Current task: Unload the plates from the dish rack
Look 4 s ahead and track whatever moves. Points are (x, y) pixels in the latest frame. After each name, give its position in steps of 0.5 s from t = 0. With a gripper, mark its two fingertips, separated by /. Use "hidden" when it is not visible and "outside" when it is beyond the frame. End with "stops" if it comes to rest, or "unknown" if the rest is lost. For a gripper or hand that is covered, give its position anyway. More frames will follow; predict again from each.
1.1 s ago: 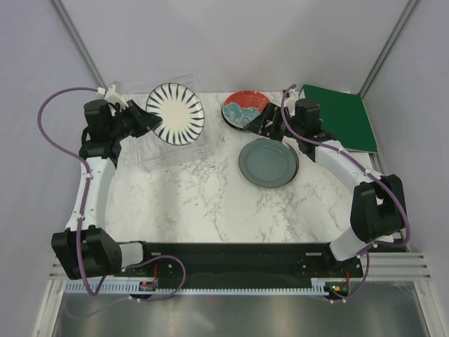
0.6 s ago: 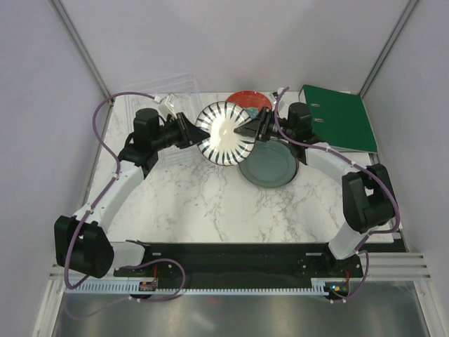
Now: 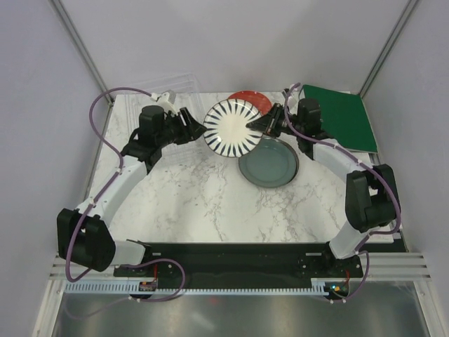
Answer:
white plate with dark stripes: (233, 128) (244, 105) (247, 105) (249, 106) stops
robot's left gripper: (195, 131)/(206, 128) (179, 127)/(192, 125) (178, 132)/(191, 130) (178, 131)/(190, 129) (178, 134)/(190, 132) (177, 134)/(190, 132) (172, 134)/(193, 131) (149, 124)/(174, 124) (138, 139)/(164, 137)
robot's right gripper: (249, 126)/(250, 126) (257, 104)/(258, 105) (258, 103)/(259, 104) (257, 104)/(264, 110) (255, 105)/(270, 111) (260, 113)/(279, 115) (264, 116)/(284, 117) (288, 121)/(315, 120) (302, 149)/(330, 149)

